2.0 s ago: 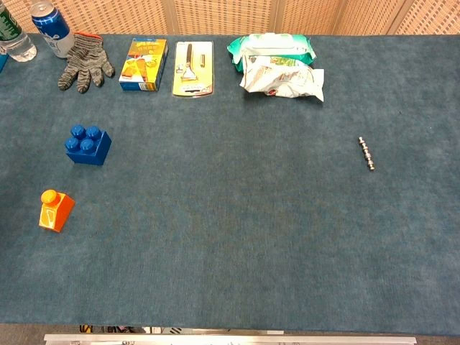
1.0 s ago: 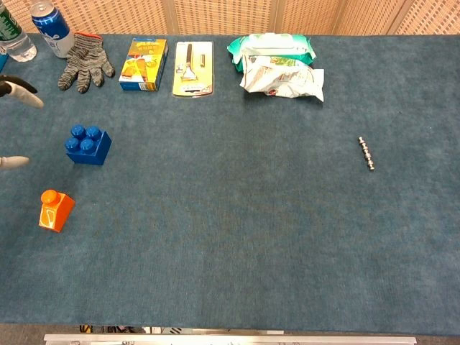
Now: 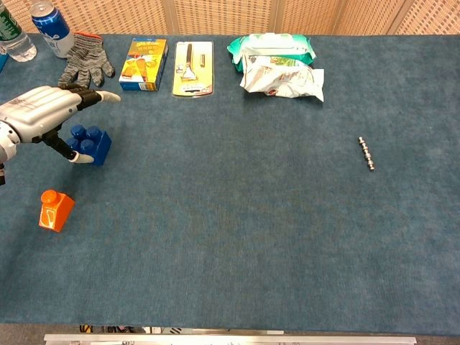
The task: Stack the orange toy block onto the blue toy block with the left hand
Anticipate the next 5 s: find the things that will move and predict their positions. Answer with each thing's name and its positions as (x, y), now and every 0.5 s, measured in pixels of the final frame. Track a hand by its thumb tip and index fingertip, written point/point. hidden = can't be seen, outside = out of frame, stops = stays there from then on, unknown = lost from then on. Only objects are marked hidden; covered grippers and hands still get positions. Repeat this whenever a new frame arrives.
blue toy block: (88, 145) (88, 146) (94, 139) (96, 134) stops
orange toy block: (55, 210) (55, 210) (55, 210) (55, 210) (55, 210) (55, 210) (55, 210) (55, 210) (55, 210) (43, 213) (35, 216)
left robot hand: (92, 160)/(119, 99) (86, 160)/(111, 106) (102, 151)/(120, 97) (108, 142)/(126, 89) (90, 154)/(116, 103) (64, 190)/(100, 149) (37, 206)/(81, 167) (28, 216)/(70, 181) (30, 228)/(74, 193) (19, 237)/(57, 206) (24, 228)/(48, 202)

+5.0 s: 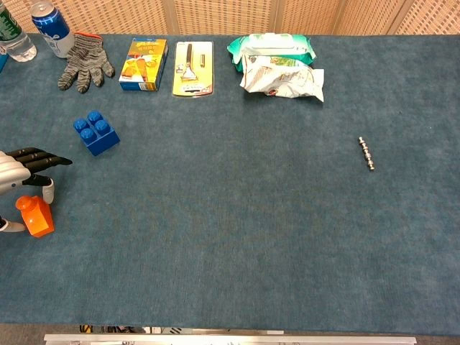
orange toy block: (35, 216) (41, 213) (43, 201) (51, 159) (72, 142) (81, 123) stops
left robot hand: (24, 228)/(48, 202) (36, 222)/(50, 202) (38, 211)/(46, 191) (46, 168)/(55, 149) (65, 149)/(76, 132) (76, 130)/(85, 114) stops

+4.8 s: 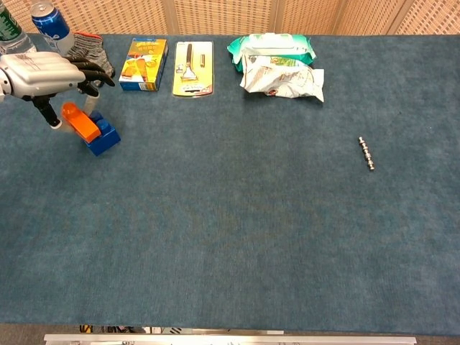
left robot hand: (74, 130)/(87, 113) (72, 128)/(85, 111) (75, 132)/(88, 115) (73, 131)/(91, 112) (71, 130)/(89, 111) (72, 130)/(81, 114) (73, 131)/(82, 115) (73, 131)/(90, 111) (63, 124)/(90, 82) outside outside

